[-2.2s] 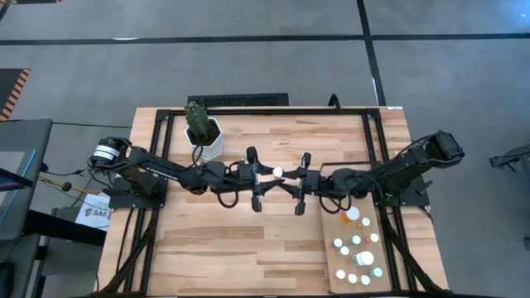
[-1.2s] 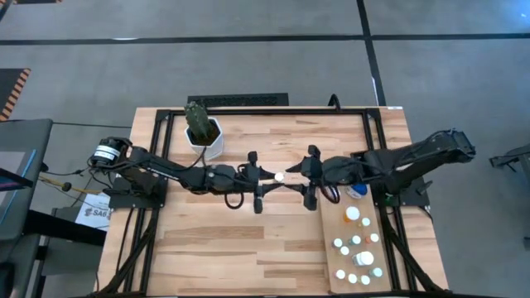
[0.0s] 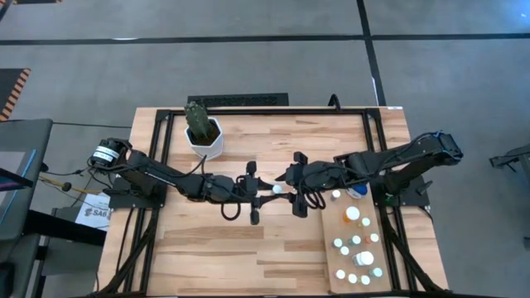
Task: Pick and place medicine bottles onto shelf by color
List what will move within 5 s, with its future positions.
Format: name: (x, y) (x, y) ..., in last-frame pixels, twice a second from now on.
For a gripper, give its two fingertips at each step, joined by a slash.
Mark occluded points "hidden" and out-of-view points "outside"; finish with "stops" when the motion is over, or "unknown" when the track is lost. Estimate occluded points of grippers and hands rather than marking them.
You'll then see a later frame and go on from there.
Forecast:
small green bottle with white cap: (277, 190) (277, 190) (279, 184) (299, 178) (317, 187) (325, 208) (331, 216) (329, 217) (331, 217) stops
robot's left gripper: (281, 190)/(281, 195) (281, 188)/(282, 193) (281, 182)/(282, 191) (279, 177)/(283, 195) (278, 177)/(282, 195) (276, 179)/(281, 196) stops
robot's right gripper: (275, 192)/(276, 177) (273, 189)/(274, 180) (276, 186)/(277, 179) (297, 171)/(299, 165) (313, 189)/(316, 183) (323, 209)/(325, 203) (327, 217)/(329, 212) (325, 219)/(327, 214) (326, 218)/(328, 213) (330, 220)/(332, 215) (329, 221)/(332, 213)

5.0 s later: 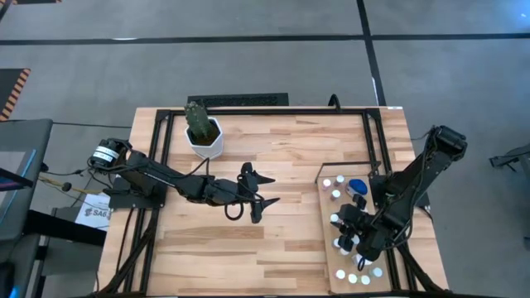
robot's left gripper: (275, 181)/(280, 198) (275, 181)/(279, 198) (276, 181)/(280, 198) (272, 180)/(275, 199) (252, 189)/(252, 209) (251, 192)/(251, 212) (251, 190)/(251, 211) (249, 187)/(250, 207) (249, 185)/(250, 205) (248, 182)/(251, 201) (245, 174)/(250, 193)
robot's right gripper: (329, 221)/(332, 213) (330, 222)/(333, 213) (333, 223)/(337, 211) (338, 200)/(341, 186) (334, 182)/(337, 169) (330, 174)/(333, 160) (326, 176)/(327, 162) stops

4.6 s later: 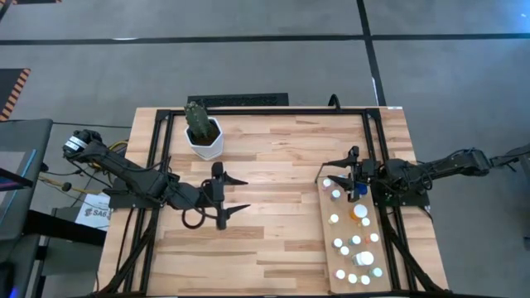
robot's left gripper: (248, 183)/(251, 203) (245, 173)/(250, 192) (246, 175)/(250, 194) (243, 168)/(250, 186) (229, 156)/(235, 170) (210, 152)/(214, 165) (201, 154)/(203, 168) (206, 166)/(206, 182) stops

